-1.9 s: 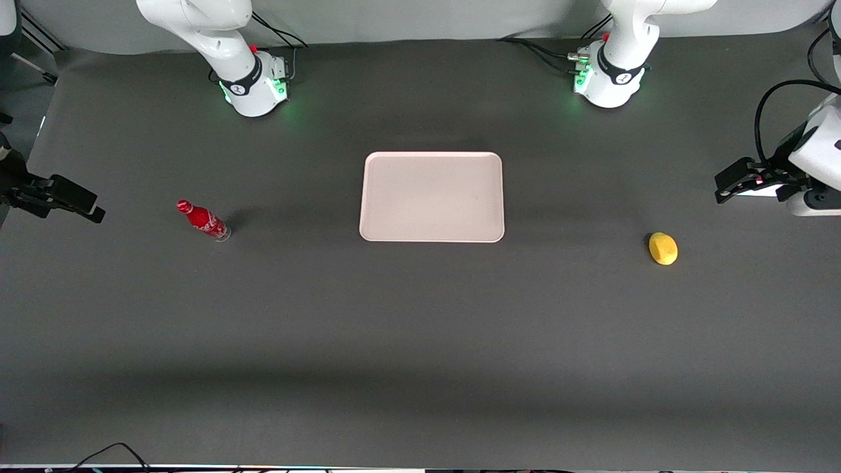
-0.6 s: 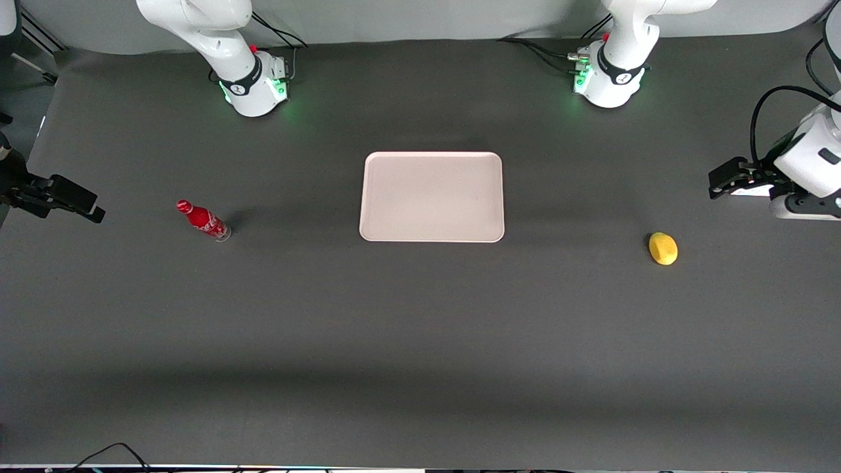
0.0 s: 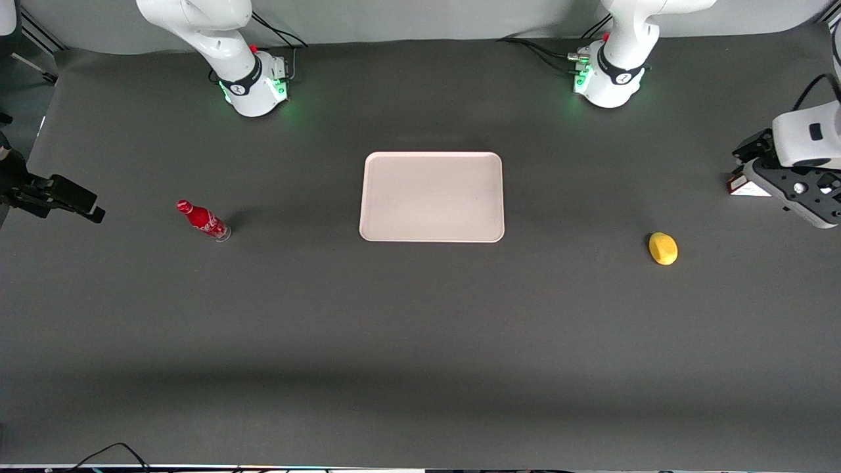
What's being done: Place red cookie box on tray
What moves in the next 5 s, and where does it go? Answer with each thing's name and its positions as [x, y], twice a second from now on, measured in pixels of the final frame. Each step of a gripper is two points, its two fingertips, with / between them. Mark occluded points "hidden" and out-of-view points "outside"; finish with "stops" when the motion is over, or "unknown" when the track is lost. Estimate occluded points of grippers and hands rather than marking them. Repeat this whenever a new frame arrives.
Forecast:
red cookie box: [786, 183] [786, 183] [786, 183] [786, 183] [786, 183] [786, 183] [786, 183] [786, 183] [786, 181] [804, 189] [829, 195]
gripper: [741, 171]/[791, 203] [788, 171]/[811, 216] [818, 163]/[830, 207] outside outside [831, 160]/[837, 195] [815, 159]/[823, 192] [802, 160]/[810, 192] [800, 174]/[803, 187] [812, 186]/[813, 190] outside

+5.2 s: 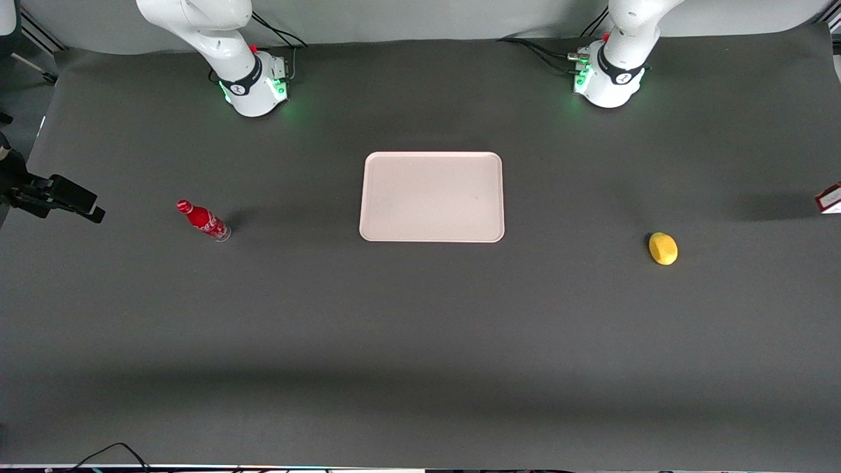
red cookie box: [840, 197] [840, 204] [839, 219] [756, 217] [669, 211] [566, 186] [497, 183] [480, 184] stops
gripper: outside outside outside [776, 215]/[781, 219] [663, 205]/[669, 207] [563, 182]/[569, 182] [490, 179]/[496, 179] [475, 178]/[479, 178] [478, 171]/[483, 171] [478, 178]/[482, 179] [479, 183]/[484, 183]

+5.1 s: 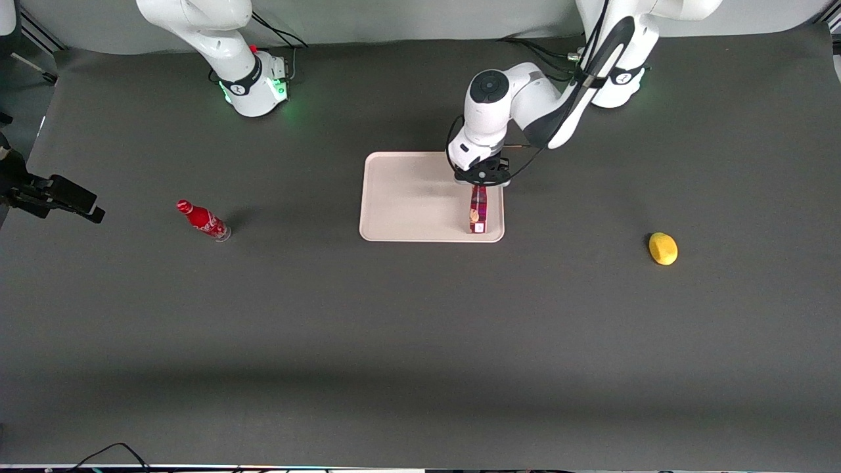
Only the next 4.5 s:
gripper: [479, 184]/[484, 184] [479, 186]/[483, 186] [478, 189]/[483, 189] [465, 192]/[493, 192] [464, 197]/[499, 197] [495, 191]/[538, 193] [601, 181]/[652, 186] [710, 196]/[768, 196] [719, 238]/[778, 240] [714, 243]/[773, 246]

